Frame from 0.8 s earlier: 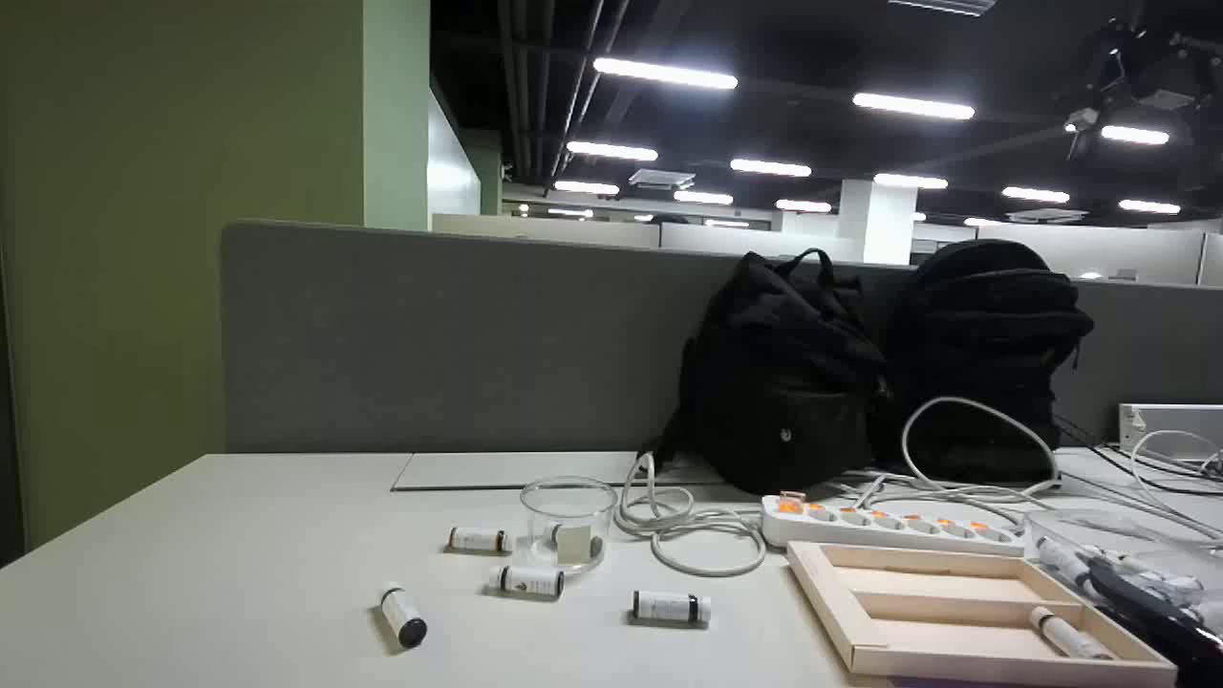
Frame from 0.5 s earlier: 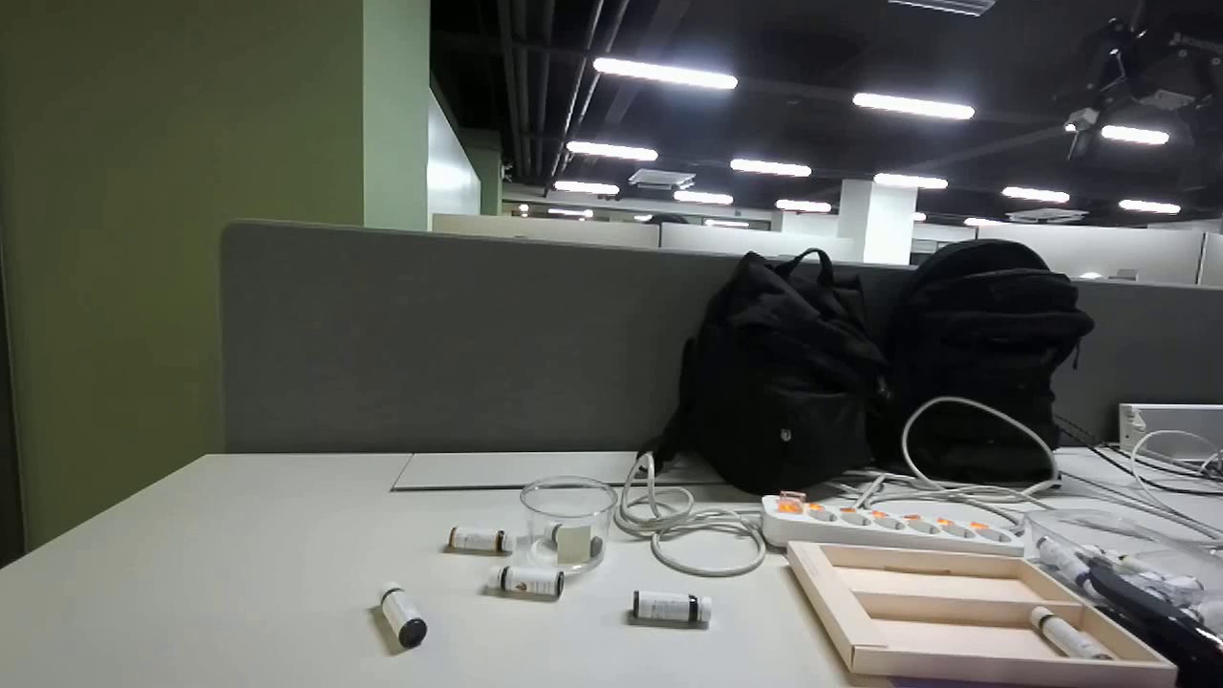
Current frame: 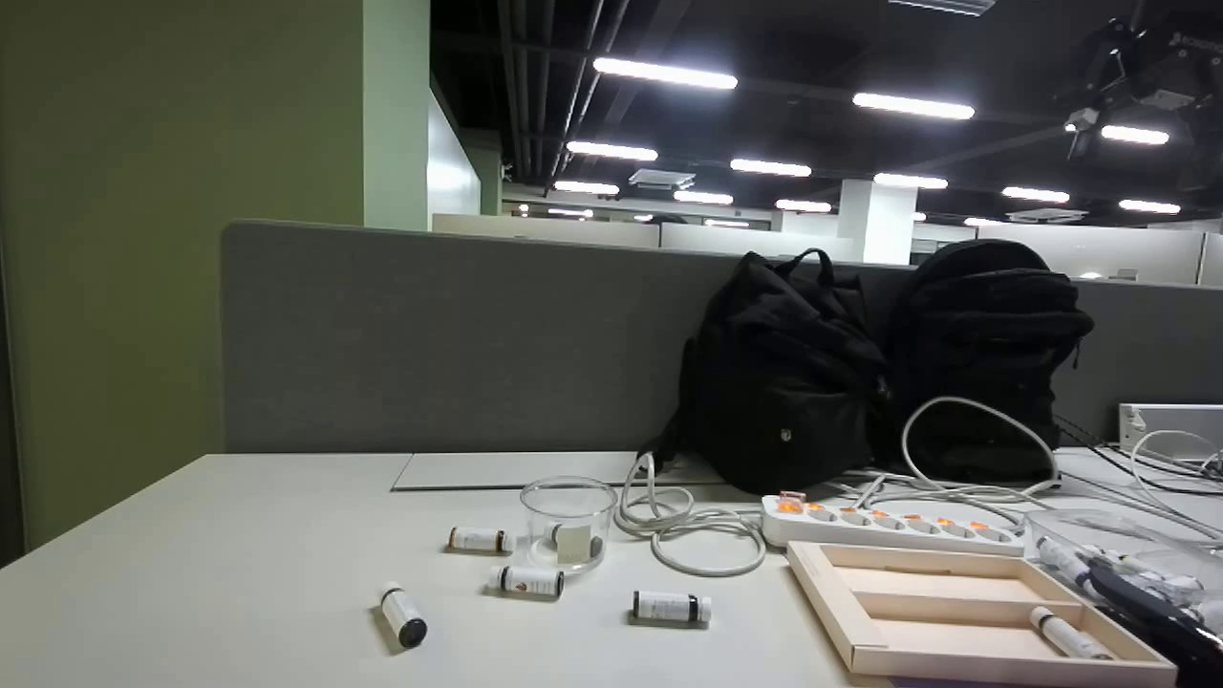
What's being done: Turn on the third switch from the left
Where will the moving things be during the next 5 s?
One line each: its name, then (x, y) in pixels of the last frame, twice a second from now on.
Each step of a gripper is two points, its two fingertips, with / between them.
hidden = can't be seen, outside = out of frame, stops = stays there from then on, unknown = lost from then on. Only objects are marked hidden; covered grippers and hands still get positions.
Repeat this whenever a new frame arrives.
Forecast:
gripper: (1188, 185)/(1087, 160) (1112, 208)/(1021, 183) (951, 304)/(894, 294) (861, 363)/(844, 364) (846, 374)/(846, 374) (845, 374)/(845, 374) (847, 369)/(847, 369) (876, 397)/(875, 397) (900, 437)/(899, 437) (889, 472)/(889, 472) (876, 497)/(875, 497)

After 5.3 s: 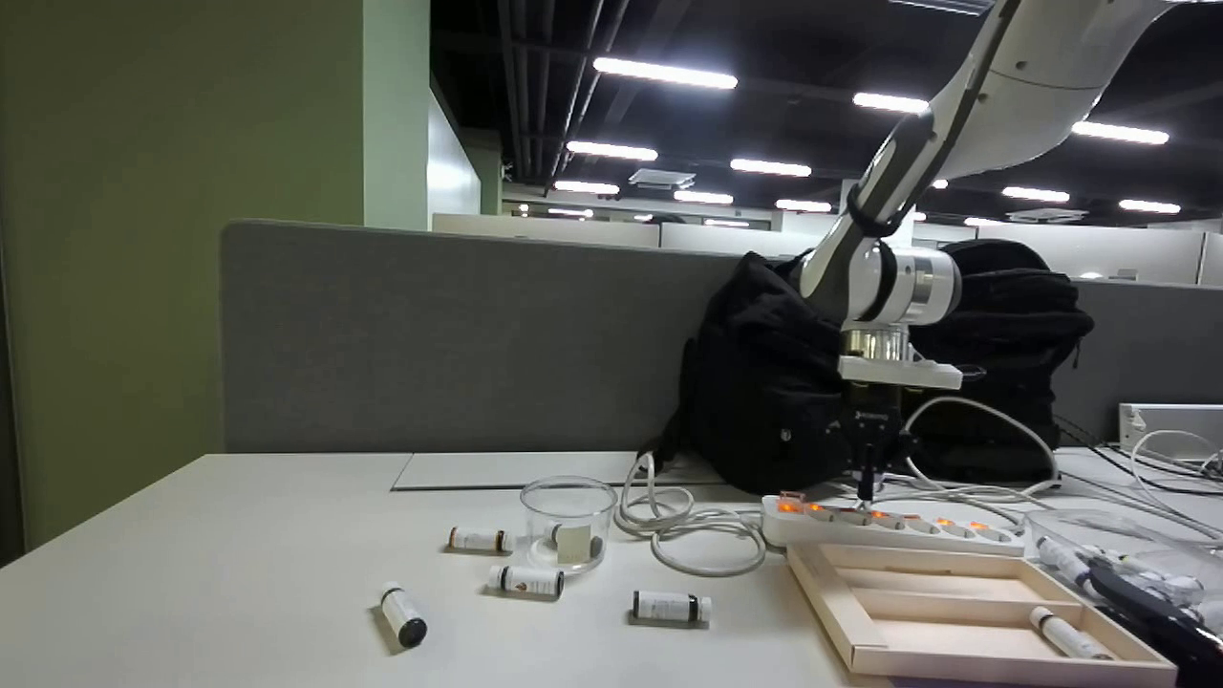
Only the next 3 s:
gripper: (867, 498)/(866, 498) (857, 505)/(856, 505) (855, 506)/(854, 506) (857, 507)/(856, 507) (856, 506)/(855, 506) (823, 458)/(817, 459) (817, 415)/(780, 415)

